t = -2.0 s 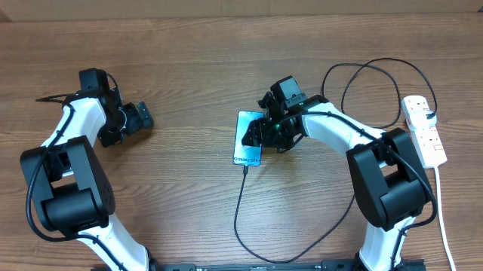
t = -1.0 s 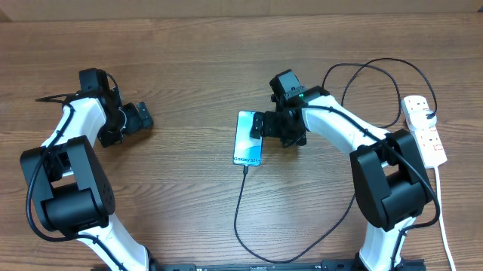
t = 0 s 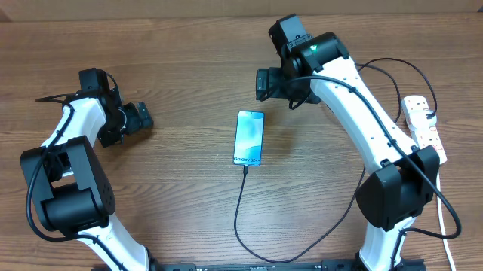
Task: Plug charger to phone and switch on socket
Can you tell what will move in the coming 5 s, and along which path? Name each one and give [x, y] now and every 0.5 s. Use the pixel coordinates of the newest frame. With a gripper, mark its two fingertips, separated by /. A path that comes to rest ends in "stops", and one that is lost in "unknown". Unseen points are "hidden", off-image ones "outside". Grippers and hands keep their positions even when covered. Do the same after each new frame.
robot's right gripper: [264, 93]/[301, 95] [316, 65]/[353, 74] [375, 67]/[411, 84] [413, 79]/[447, 102] [440, 87]/[470, 115] [471, 117]/outside [453, 134]/[474, 165] [439, 133]/[461, 163] [438, 131]/[459, 161] stops

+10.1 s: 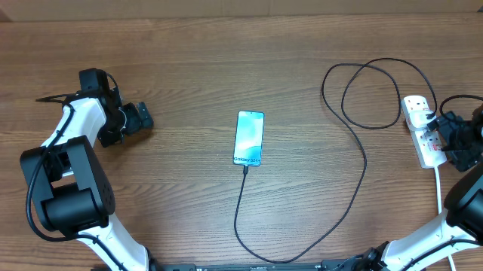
robot's right gripper: [430, 134]/[452, 162] [451, 130]/[474, 161] [452, 123]/[475, 154] [439, 128]/[462, 157] [438, 127]/[461, 156] [435, 129]/[458, 157] [434, 130]/[456, 159] [430, 132]/[453, 160] [431, 134]/[455, 163] [411, 108]/[434, 135] [349, 114]/[378, 128]

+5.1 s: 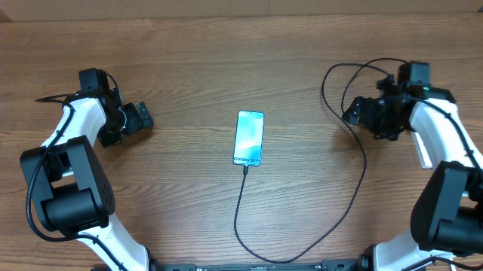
robot's left gripper: [118, 134]/[147, 119] [118, 134]/[147, 119] [118, 134]/[147, 119] [118, 134]/[147, 119] [118, 134]/[147, 119] [118, 134]/[147, 119] [106, 118]/[138, 102] [86, 100]/[124, 84] [88, 104]/[126, 89] [122, 112]/[158, 103] [134, 130]/[170, 126]

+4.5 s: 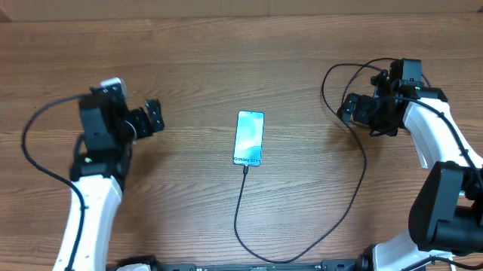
robot's left gripper: [122, 112]/[158, 103] [134, 130]/[170, 126] [138, 152]/[173, 148] [139, 159]/[173, 155] [139, 165]/[174, 162] [129, 161]/[167, 159] stops

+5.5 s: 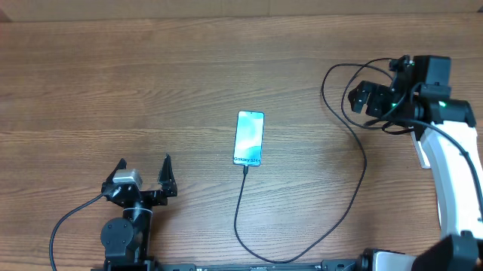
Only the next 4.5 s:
robot's right gripper: [352, 96]/[386, 105] [352, 95]/[387, 104] [333, 123]/[366, 125] [327, 143]/[358, 144] [325, 159]/[357, 158] [326, 162]/[358, 160] [326, 169]/[357, 169] [326, 174]/[358, 173] [325, 173]/[357, 171] [328, 163]/[362, 158]

